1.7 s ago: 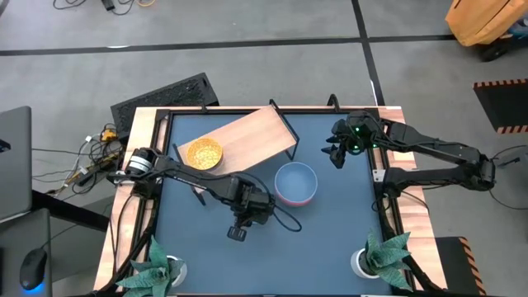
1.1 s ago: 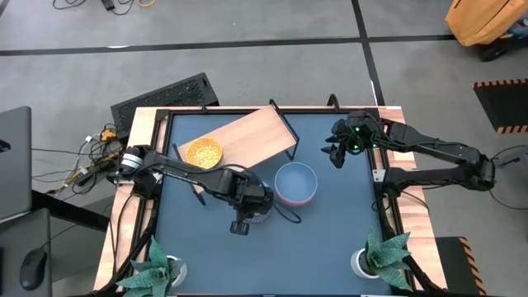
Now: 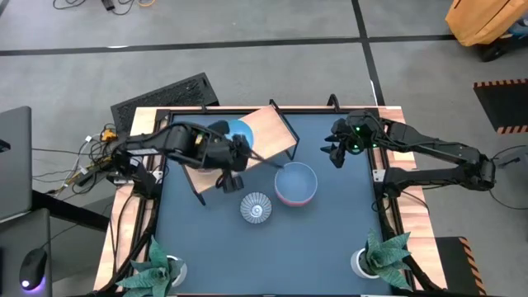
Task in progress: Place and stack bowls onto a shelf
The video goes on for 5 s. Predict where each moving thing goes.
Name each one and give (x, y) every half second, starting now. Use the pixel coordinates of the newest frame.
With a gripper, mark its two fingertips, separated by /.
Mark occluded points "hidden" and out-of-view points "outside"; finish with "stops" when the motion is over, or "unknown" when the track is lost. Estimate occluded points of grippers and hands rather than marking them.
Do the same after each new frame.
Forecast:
light blue patterned bowl: (234, 137) (226, 123) (177, 95) (198, 136) (200, 141) (202, 144) (199, 137) (197, 132) (200, 142) (203, 149) (204, 151)
robot's left gripper: (242, 158)/(242, 158) (239, 137)/(239, 137) (190, 114)/(190, 114) (209, 152)/(209, 152) (211, 163)/(211, 163) (212, 161)/(212, 161) (208, 151)/(208, 151) (209, 148)/(209, 148) (212, 160)/(212, 160) (211, 165)/(211, 165) (210, 165)/(210, 167)

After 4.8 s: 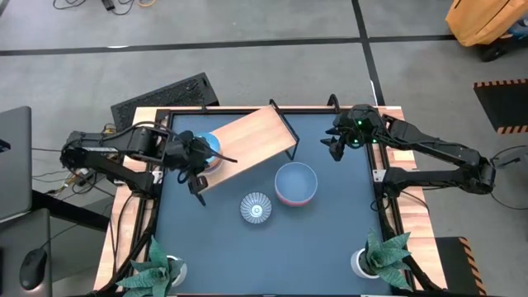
striped bowl: (256, 208) (256, 208) (256, 208) (256, 208) (256, 208) (256, 208) (256, 208) (256, 208) (256, 207) (256, 210) (255, 197)
robot's left gripper: (210, 165)/(210, 165) (211, 165)/(212, 169) (210, 161)/(212, 169) (226, 150)/(229, 159) (257, 195)/(256, 204) (257, 218)/(254, 226) (254, 218)/(252, 226) (253, 216)/(251, 224) (252, 220)/(251, 223) (252, 227)/(252, 227) (251, 225)/(251, 225)

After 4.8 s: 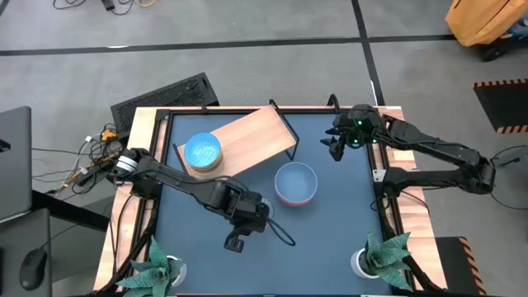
striped bowl: (257, 212) (252, 174) (204, 125) (200, 144) stops
robot's left gripper: (253, 230)/(253, 230) (249, 197)/(249, 198) (214, 146)/(214, 146) (210, 159)/(210, 160) (210, 161)/(210, 161) (209, 163)/(209, 163) (208, 161)/(210, 166) (206, 158)/(208, 167) (199, 138)/(202, 147) (215, 126)/(217, 136) (270, 172)/(270, 183)
robot's right gripper: (321, 141)/(326, 133) (321, 141)/(326, 133) (321, 141)/(326, 133) (322, 138)/(327, 130) (322, 138)/(327, 130) (322, 138)/(327, 130) (322, 138)/(327, 130) (322, 138)/(327, 130) (317, 147)/(321, 138) (309, 154)/(314, 145) (315, 152)/(320, 143)

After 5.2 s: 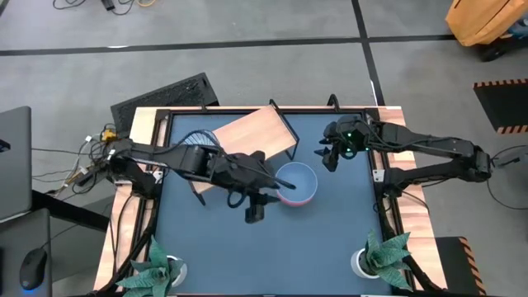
plain blue bowl: (295, 182) (295, 182) (295, 182) (295, 182) (295, 182) (295, 182) (295, 182) (295, 182) (285, 179) (285, 169) (280, 152)
robot's left gripper: (280, 188)/(280, 199) (275, 198)/(276, 208) (259, 207)/(258, 218) (286, 197)/(288, 207) (298, 195)/(298, 204) (292, 197)/(291, 206) (290, 196)/(289, 203) (287, 198)/(287, 203) (286, 201)/(286, 201) (292, 199)/(292, 199) (290, 172)/(290, 172)
robot's right gripper: (315, 152)/(320, 143) (316, 150)/(321, 141) (318, 123)/(323, 114) (326, 111)/(332, 101) (331, 117)/(336, 106) stops

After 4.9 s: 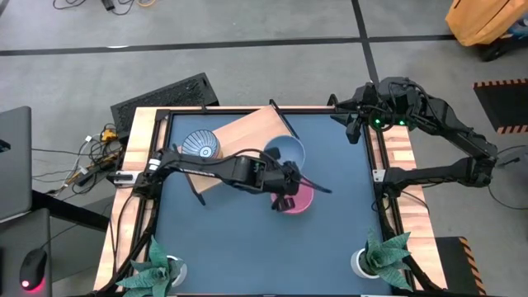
plain blue bowl: (284, 155) (264, 139) (257, 132) stops
robot's left gripper: (291, 177)/(291, 177) (274, 158)/(274, 158) (266, 150)/(266, 150) (265, 149)/(265, 150) (267, 140)/(270, 148) (277, 191)/(276, 201) (285, 207)/(284, 216) (288, 207)/(287, 215) (288, 204)/(287, 212) (286, 206)/(285, 213) (285, 209)/(284, 211)

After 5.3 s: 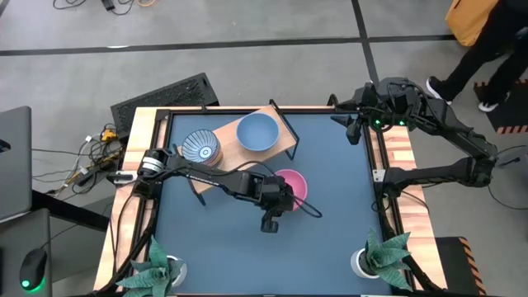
pink bowl: (286, 190) (283, 193) (285, 194) (287, 189) (284, 146) (262, 126) (257, 125) (257, 127) stops
red bowl: (286, 192) (283, 197) (282, 200) stops
robot's left gripper: (284, 210)/(284, 210) (283, 215)/(283, 215) (283, 211)/(283, 211) (288, 213)/(288, 213) (290, 170)/(290, 170) (265, 142)/(265, 142) (265, 142)/(265, 142) (265, 145)/(265, 145) (264, 142)/(265, 147) (266, 138)/(268, 148) (279, 184)/(278, 194)

